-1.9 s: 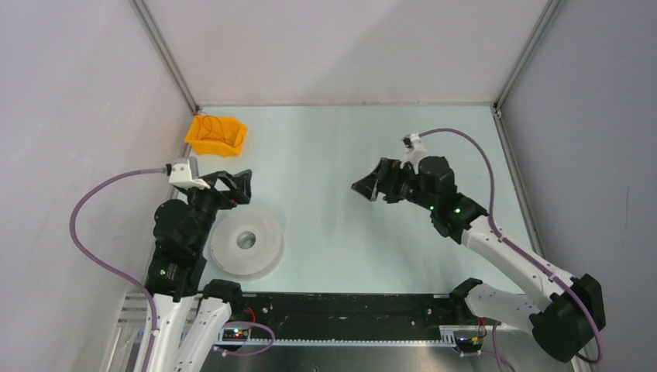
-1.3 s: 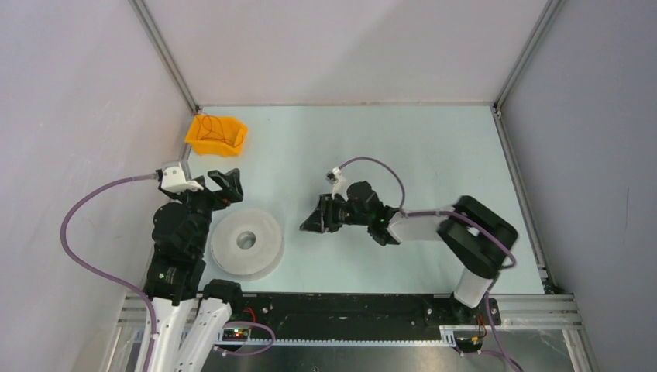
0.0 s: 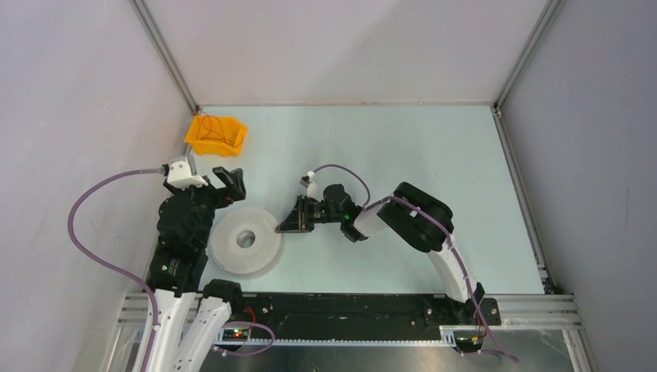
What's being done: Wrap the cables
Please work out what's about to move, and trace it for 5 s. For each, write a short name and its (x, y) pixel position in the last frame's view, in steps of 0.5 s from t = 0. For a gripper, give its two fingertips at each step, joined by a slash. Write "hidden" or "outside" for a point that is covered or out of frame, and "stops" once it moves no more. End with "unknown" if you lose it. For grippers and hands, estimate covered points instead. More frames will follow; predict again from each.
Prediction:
white plastic spool: (246, 243) (290, 221) (329, 206) (340, 207) stops
thin red cable: (215, 130) (215, 130) (215, 130) (215, 131) (215, 132) (214, 131) (212, 126) (234, 131) (304, 198) (307, 243) (310, 235)
robot's left gripper: (208, 176)/(239, 169) (209, 176)/(240, 168) (198, 176)/(218, 158) (205, 149)/(211, 137) (207, 138)/(210, 129) (209, 137)/(209, 137) (200, 107)/(200, 107) (214, 81)/(214, 81) (278, 152)/(278, 152) (288, 205)/(288, 205) (288, 207)/(288, 207)
robot's right gripper: (276, 230)/(277, 230) (312, 217)/(312, 217) (365, 208)/(366, 208) (379, 208)/(385, 211) (384, 203)/(390, 206) (385, 203)/(390, 206) (385, 201)/(392, 204) (381, 193)/(390, 191) (366, 199)/(377, 193) (332, 224)/(343, 217) (312, 216)/(324, 210)

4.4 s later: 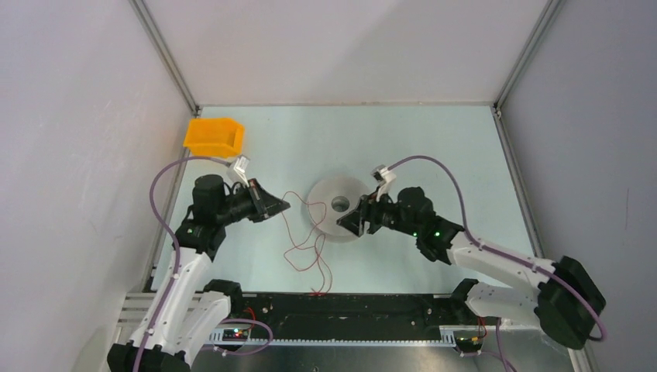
thin red cable: (307, 244) (306, 242) (326, 208) (355, 172) (377, 184) (386, 193) (388, 197) (387, 196) (391, 194) stops
robot's left gripper: (288, 204)/(288, 204) (287, 206)/(287, 206) (284, 199)/(284, 199) (296, 166)/(296, 166) (315, 202)/(315, 202) (327, 195)/(327, 195) (329, 192)/(329, 192) (314, 187)/(323, 186) (305, 201)/(315, 202) (329, 204)/(336, 209) (348, 215)/(350, 216)
robot's right gripper: (338, 220)/(349, 213) (318, 219)/(329, 213) (346, 184)/(347, 184) (432, 130)/(434, 130) (408, 181)/(421, 182) (357, 206)/(373, 202) (322, 235)/(333, 228) (332, 214)/(332, 214) (364, 184)/(364, 184) (371, 186)/(371, 186) (373, 188)/(373, 188)

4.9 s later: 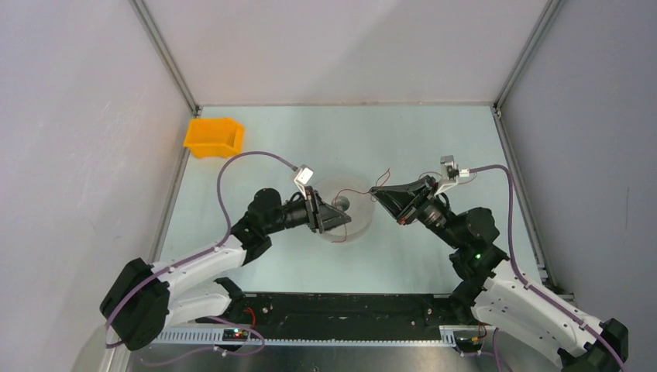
thin red cable: (395, 193) (395, 193) (385, 197) (388, 205) (391, 207) (393, 207) (396, 203) (391, 203) (386, 204) (385, 204) (393, 200)
robot's left gripper: (346, 215)/(350, 217) (342, 210)/(342, 210) (322, 196)/(322, 196) (333, 205)/(333, 205) (340, 212)/(340, 212) (337, 209)/(340, 212) (338, 213)/(341, 216) (330, 209)/(330, 209) (316, 191)/(316, 191) (316, 185)/(316, 185) (308, 185)/(320, 191)
robot's right gripper: (371, 188)/(371, 188) (380, 186)/(380, 186) (373, 211)/(381, 207) (357, 205)/(363, 195) (343, 205)/(347, 195) (347, 197)/(347, 197) (355, 188)/(355, 188) (357, 193)/(357, 193) (354, 200)/(359, 190) (337, 197)/(341, 192) (355, 181)/(355, 181)

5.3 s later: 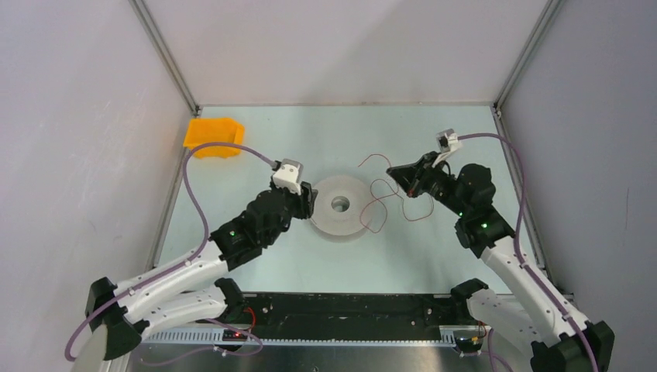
white plastic spool: (340, 207) (340, 207) (340, 207) (341, 199) (321, 190) (320, 209) (322, 216) (324, 223) (328, 220) (334, 217) (338, 214)
thin red cable: (402, 193) (417, 187) (416, 189) (415, 191) (409, 195) (408, 196) (406, 196) (404, 195) (400, 189) (397, 193) (398, 198)
robot's left gripper: (300, 185)/(315, 190) (299, 202)/(314, 202) (313, 207)/(322, 204) (323, 194)/(323, 194) (315, 186)/(315, 186) (319, 212)/(319, 212) (325, 221)/(325, 221) (318, 201)/(331, 215) (291, 192)/(307, 201) (294, 204)/(308, 209) (296, 206)/(308, 209)
robot's right gripper: (388, 169)/(388, 169) (427, 158)/(427, 158) (423, 161)/(423, 161) (420, 164)/(420, 164) (411, 168)/(411, 168) (406, 170)/(406, 170) (398, 175)/(398, 175) (395, 166)/(395, 166) (372, 144)/(372, 144) (343, 174)/(343, 174) (340, 189)/(340, 189)

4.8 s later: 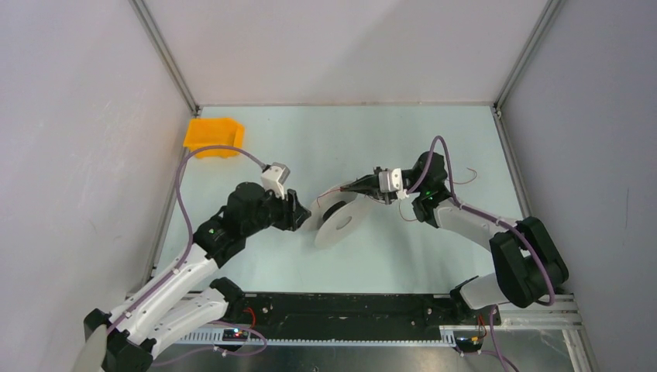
robot's left gripper: (297, 207)/(309, 212) (300, 202)/(312, 206) (309, 203)/(320, 207) (312, 201)/(321, 205) (306, 200)/(318, 204) (308, 200)/(320, 205) (313, 199)/(318, 201) (316, 199)/(319, 201) (316, 203)/(322, 207) (320, 204)/(324, 207) (323, 208)/(323, 208)

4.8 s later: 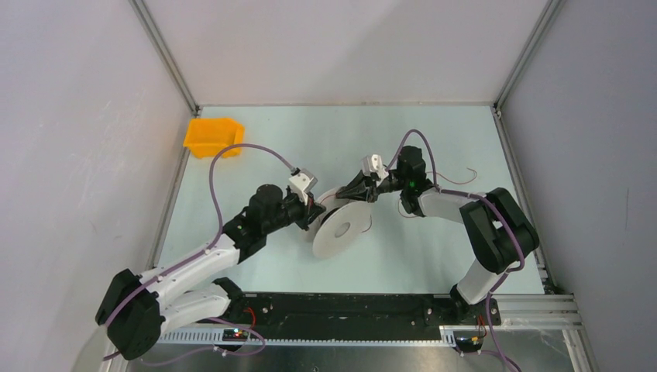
white plastic spool: (338, 223) (318, 211) (298, 199) (291, 196) (286, 189) (281, 181) (271, 174) (266, 186) (272, 202) (280, 215) (285, 223)
thin red cable: (393, 201) (387, 197) (380, 193) (375, 193) (371, 195) (367, 197) (363, 199) (365, 205) (370, 209) (366, 204) (364, 201)
robot's left gripper: (324, 207)/(324, 207) (302, 203)/(302, 203) (273, 192)/(273, 192) (270, 186)/(270, 186) (267, 183)/(267, 183) (262, 178)/(262, 178) (249, 169)/(249, 169) (249, 181)/(249, 181) (258, 193)/(258, 193) (270, 206)/(270, 206) (274, 210)/(274, 210)
robot's right gripper: (336, 195)/(336, 195) (345, 176)/(346, 168) (350, 179)/(354, 172) (332, 216)/(335, 202) (323, 221)/(325, 204) (317, 221)/(318, 218) (316, 231)/(316, 231) (291, 235)/(291, 235) (297, 211)/(297, 210) (298, 188)/(298, 187) (312, 193)/(313, 191)

